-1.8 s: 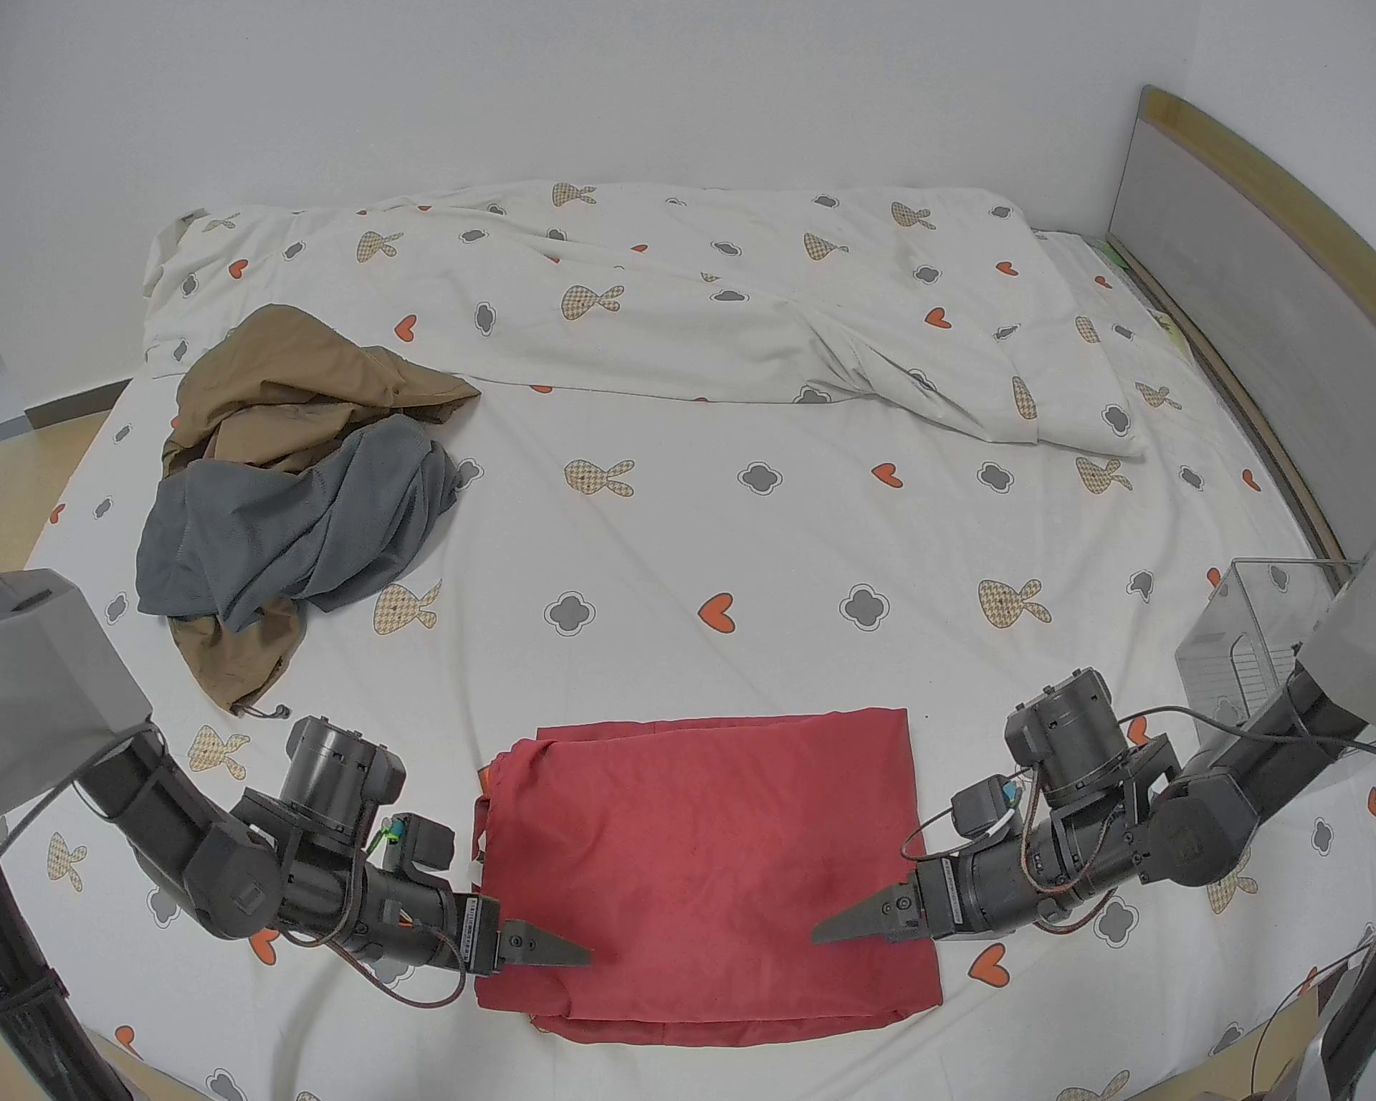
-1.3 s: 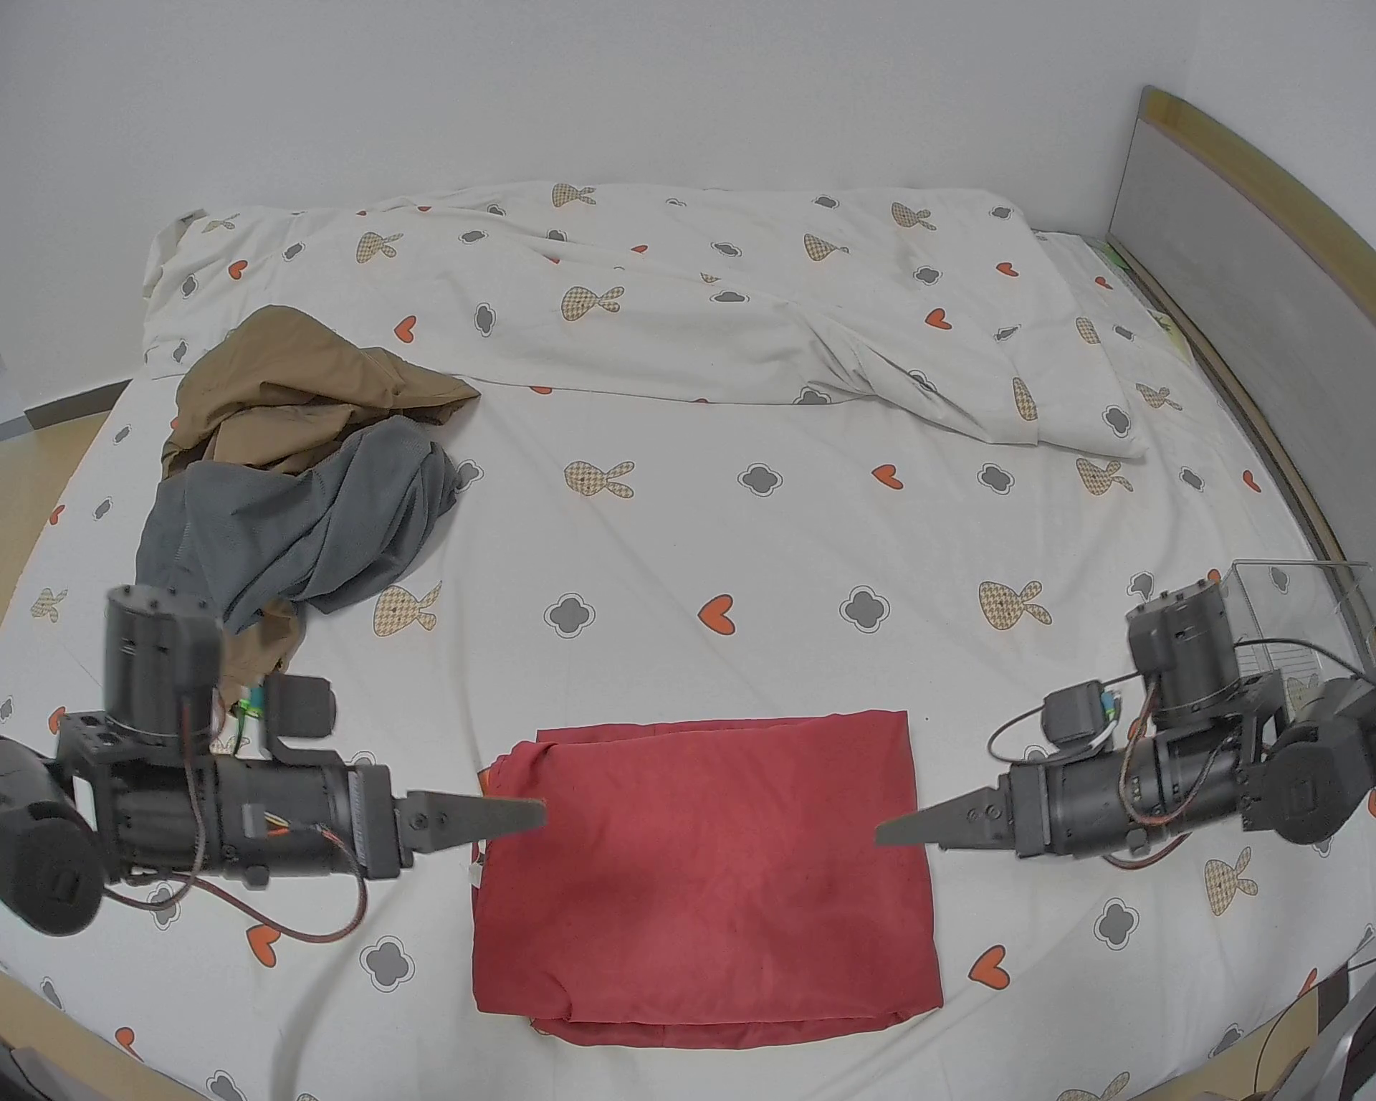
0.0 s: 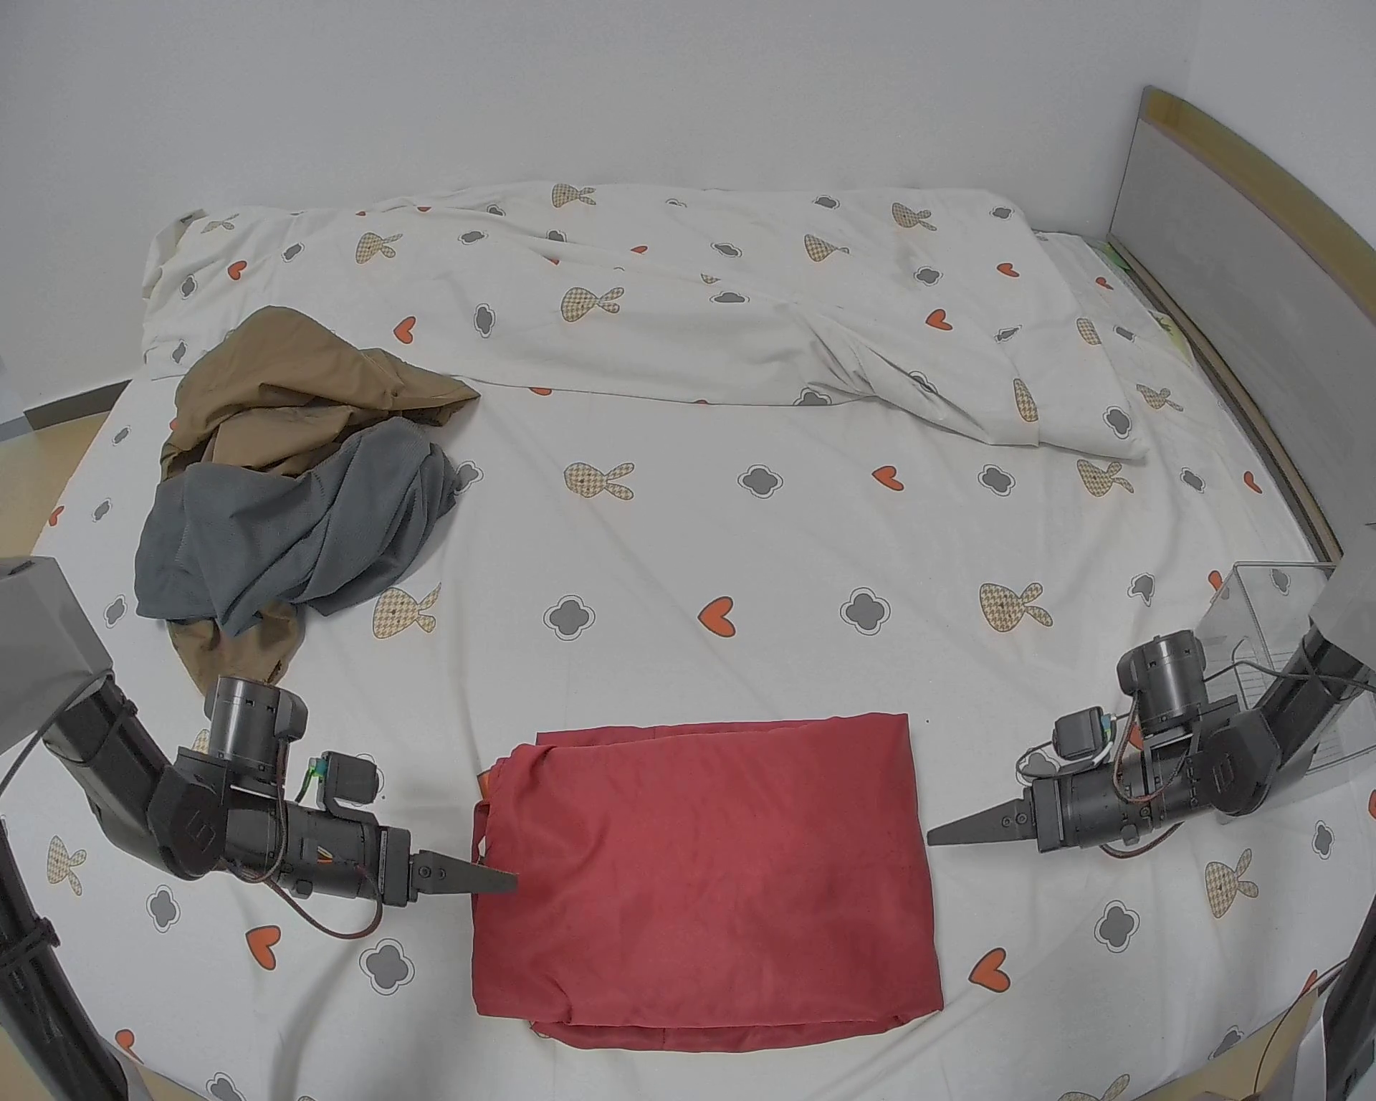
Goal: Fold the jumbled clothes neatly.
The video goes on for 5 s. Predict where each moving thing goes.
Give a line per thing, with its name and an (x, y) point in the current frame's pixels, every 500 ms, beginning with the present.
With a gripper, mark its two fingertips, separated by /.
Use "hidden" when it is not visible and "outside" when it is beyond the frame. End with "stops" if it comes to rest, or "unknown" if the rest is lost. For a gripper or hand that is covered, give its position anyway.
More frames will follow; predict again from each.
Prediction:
robot's left gripper: (462, 862)/(516, 872) (489, 869)/(543, 877) (525, 873)/(576, 883) (550, 875)/(601, 893) (557, 879)/(608, 896) (574, 875)/(626, 892) (584, 882)/(637, 897) (561, 881)/(614, 892) (595, 890)/(649, 904) (615, 898)/(669, 907) (625, 899)/(676, 901)
robot's right gripper: (931, 829)/(972, 828) (919, 860)/(961, 859) (898, 856)/(939, 851) (879, 834)/(919, 830) (839, 848)/(881, 846) (796, 860)/(838, 860) (780, 847)/(815, 854) (781, 848)/(818, 856) (761, 859)/(801, 863) (730, 880)/(777, 879) (719, 889)/(767, 885)

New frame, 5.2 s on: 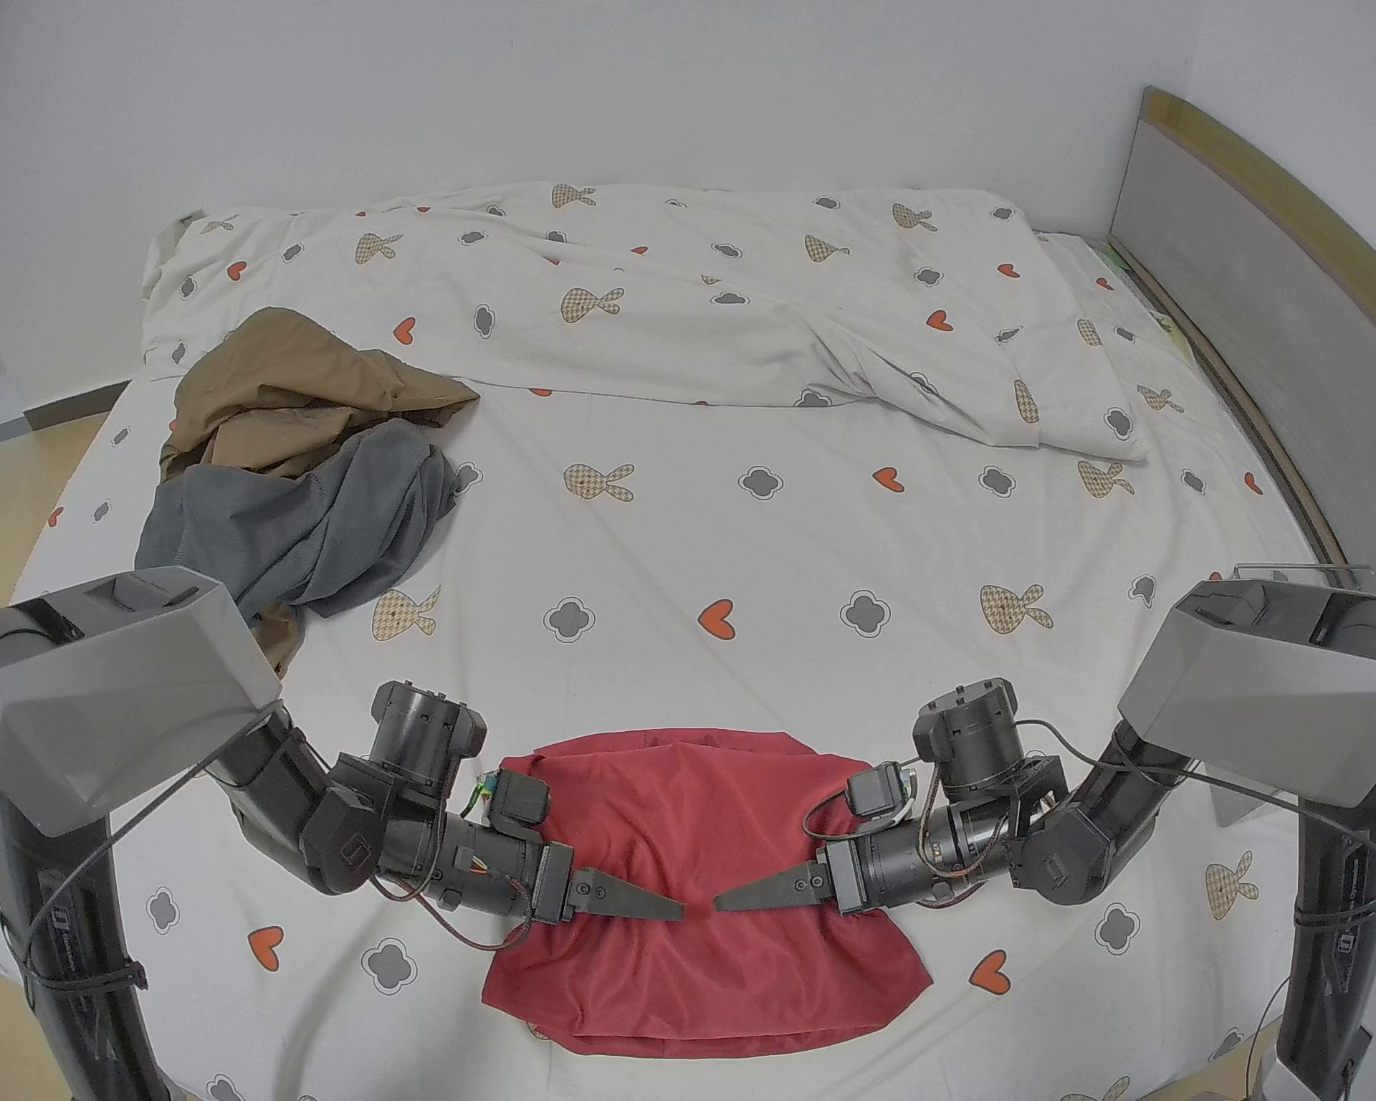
red folded garment: (701, 892) (699, 892) (699, 892) (699, 895) (697, 895) (698, 886) (703, 864) (706, 831) (707, 822) stops
gray mesh basket: (1299, 688) (1299, 688) (1299, 688) (1299, 688) (1299, 688) (1299, 688) (1299, 688) (1296, 690) (1290, 694) (1267, 702) (1219, 715)
robot's left gripper: (630, 901)/(681, 904) (624, 879)/(673, 888) (636, 894)/(685, 898) (646, 897)/(685, 900) (663, 895)/(668, 895) (657, 881)/(662, 881) (646, 861)/(652, 860) (639, 807)/(645, 804) (644, 811)/(651, 808) stops
robot's right gripper: (715, 894)/(763, 889) (716, 894)/(764, 889) (712, 892)/(760, 887) (708, 897)/(757, 891) (732, 896)/(738, 895) (735, 881)/(741, 880) (757, 850)/(763, 850) (765, 787)/(771, 788) stops

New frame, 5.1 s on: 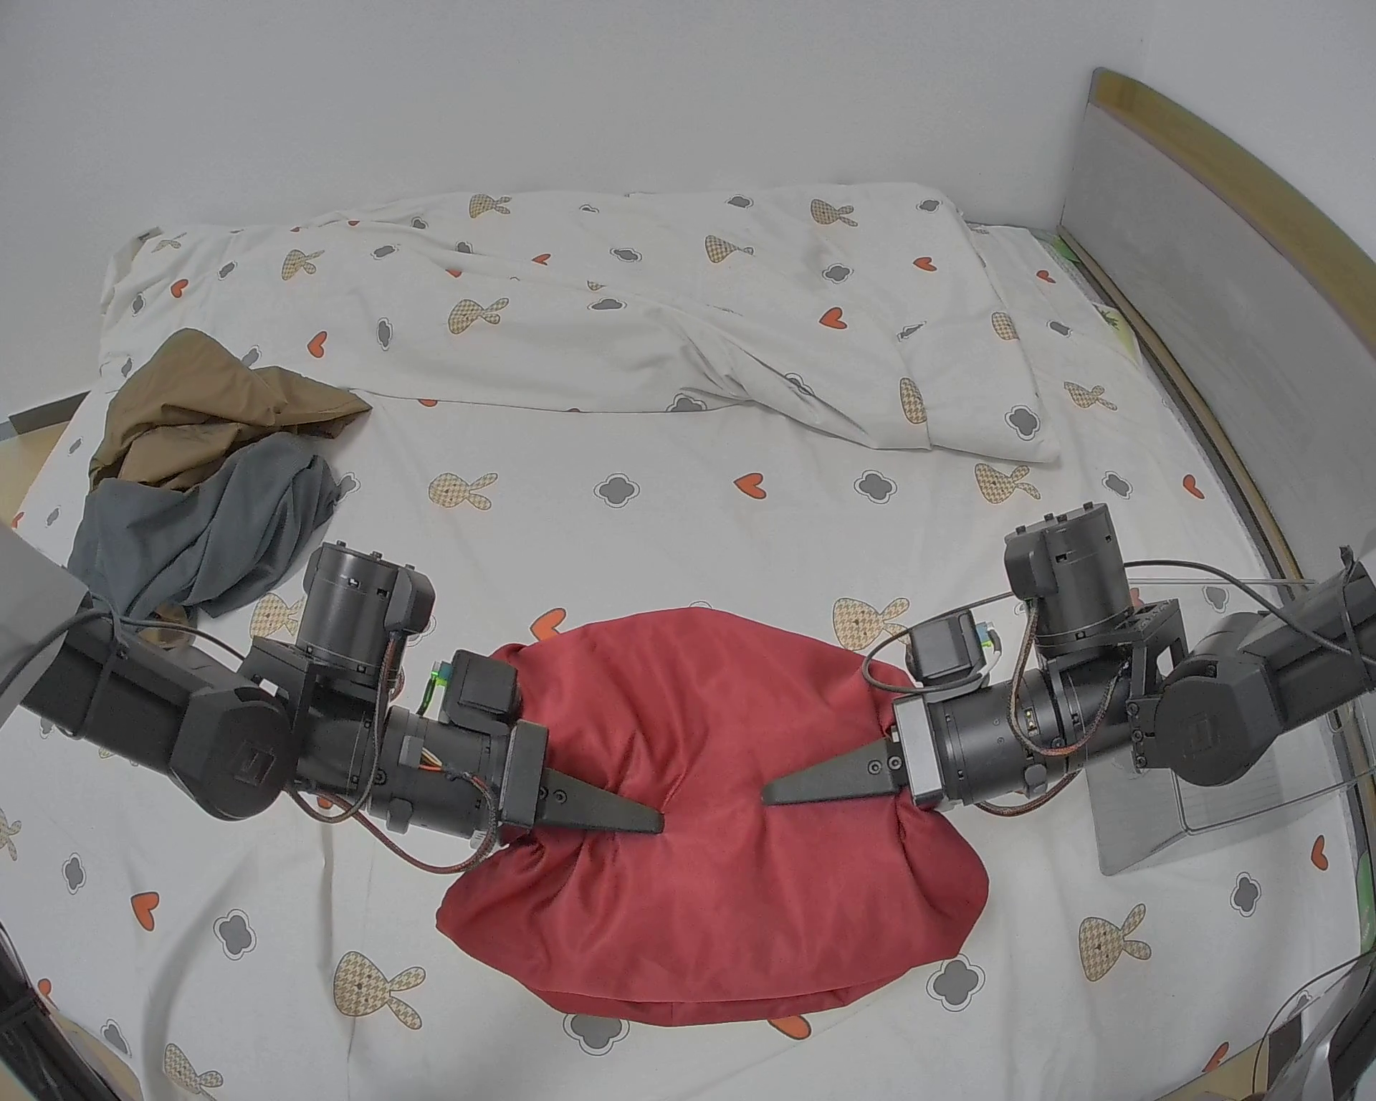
red folded garment: (712, 819) (713, 821) (719, 818) (727, 812) (735, 807) (760, 798) (802, 782) (837, 765) (859, 761) (880, 753) (890, 761)
gray mesh basket: (1206, 718) (1203, 707) (1202, 703) (1202, 703) (1188, 706) (1135, 710) (1087, 720) (1073, 725) stops
robot's left gripper: (653, 818)/(660, 815) (654, 821)/(661, 818) (659, 825)/(666, 822) (665, 825)/(672, 823) (666, 820)/(674, 817) (680, 818)/(688, 815) (744, 795)/(753, 792) (796, 780)/(806, 777) (821, 776)/(832, 772) (844, 769)/(854, 766) (853, 784)/(864, 781)
robot's right gripper: (766, 786)/(773, 788) (766, 787)/(772, 789) (771, 789)/(776, 790) (784, 768)/(791, 769) (794, 761)/(800, 762) (809, 746)/(815, 747) (871, 714)/(876, 716) (905, 705)/(910, 707) (918, 702)/(922, 704) (947, 690)/(950, 693) (956, 693)/(959, 697)

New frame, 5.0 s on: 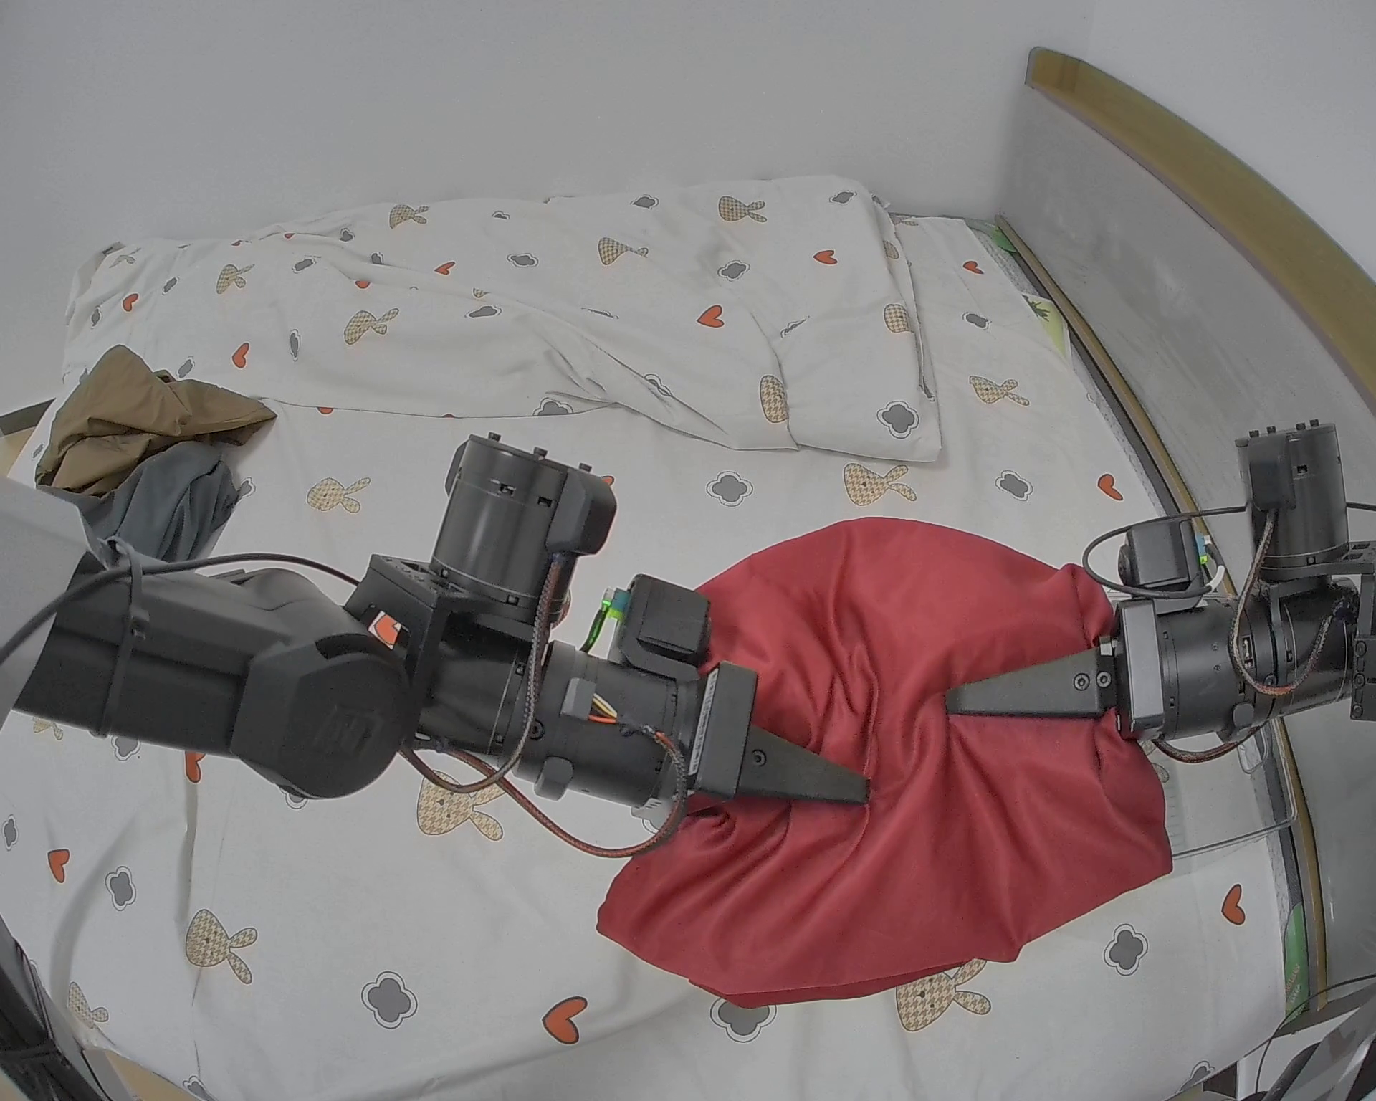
red folded garment: (890, 761) (893, 753) (896, 744) (899, 735) (934, 749) (949, 775) (941, 780) (925, 764) (916, 760) (909, 761) (906, 768)
gray mesh basket: (1077, 731) (1036, 737) (995, 743) (955, 748) (928, 768) (918, 776) stops
robot's left gripper: (854, 783)/(865, 780) (840, 780)/(851, 777) (841, 779)/(852, 775) (862, 760)/(873, 756) (904, 762)/(916, 759) (924, 801)/(935, 799) (912, 759)/(922, 755) (893, 767)/(903, 763) (878, 767)/(888, 764) (873, 778)/(885, 774) (841, 797)/(939, 774)
robot's right gripper: (956, 693)/(959, 696) (952, 688)/(955, 691) (953, 681)/(957, 684) (960, 671)/(963, 675) (984, 659)/(987, 663) (999, 697)/(1003, 701) (999, 703)/(1003, 707) (982, 713)/(986, 716) (976, 737)/(980, 740) (972, 748)/(977, 750) (959, 739)/(998, 763)

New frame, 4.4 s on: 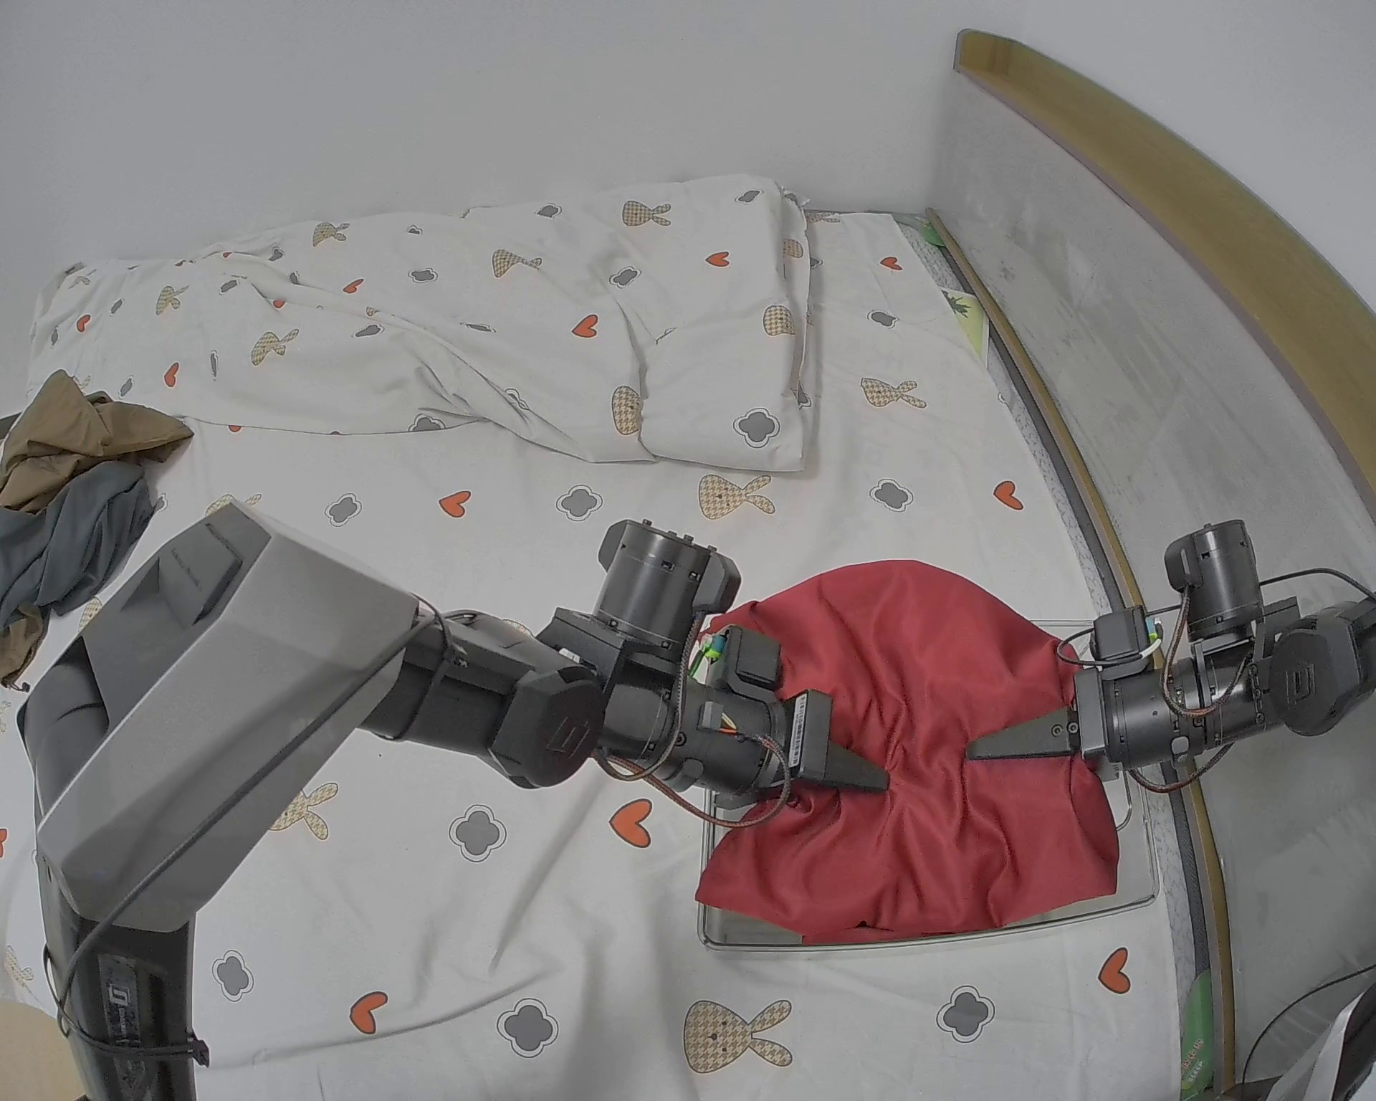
red folded garment: (909, 759) (906, 767) (903, 774) (899, 774) (895, 774) (892, 774) (892, 776) (890, 787) (888, 798) (833, 799) (800, 800)
gray mesh basket: (918, 776) (918, 776) (918, 776) (918, 776) (918, 776) (918, 776) (918, 776) (918, 776) (918, 778) (864, 778) (832, 778)
robot's left gripper: (875, 776)/(885, 773) (843, 797)/(937, 773) (816, 769)/(929, 751) (785, 705)/(913, 695) (771, 632)/(908, 614) (762, 580)/(895, 553) (858, 681)/(985, 666) (821, 728)/(926, 715) (811, 741)/(913, 729) (814, 695)/(927, 679) (801, 646)/(936, 625)
robot's right gripper: (972, 746)/(977, 749) (960, 741)/(994, 762) (980, 719)/(1029, 738) (1024, 673)/(1078, 689) (1071, 620)/(1121, 639) (1054, 641)/(1093, 659) (1008, 675)/(1045, 694) (969, 708)/(1010, 726) (967, 710)/(1009, 728) (1013, 666)/(1049, 686) (1087, 633)/(1105, 660)

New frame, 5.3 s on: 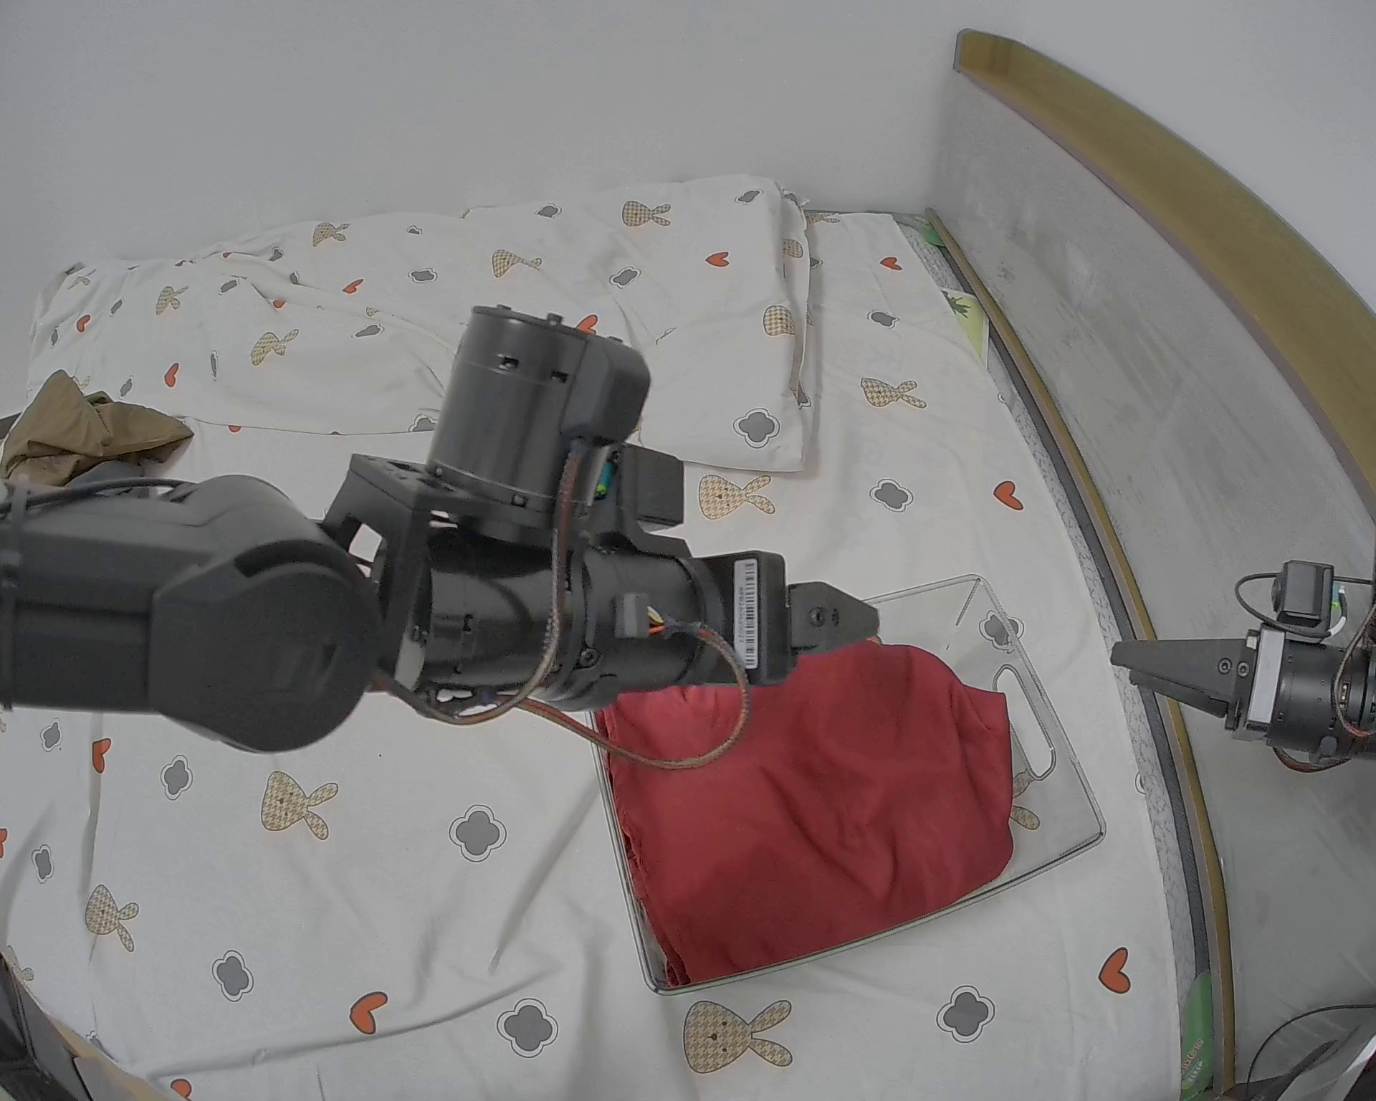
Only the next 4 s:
robot's left gripper: (725, 621)/(871, 611) (377, 693)/(526, 773) (111, 850)/(222, 906) (69, 948)/(162, 979) (46, 921)/(130, 952) (64, 924)/(161, 978) stops
robot's right gripper: (1120, 646)/(1136, 670) (1197, 790)/(1219, 743) (1174, 1014)/(1222, 919) (1192, 1068)/(1250, 949) (1206, 1057)/(1263, 943) (1252, 957)/(1323, 890) (1283, 921)/(1360, 874) (1228, 1012)/(1295, 914) (1283, 936)/(1353, 876)

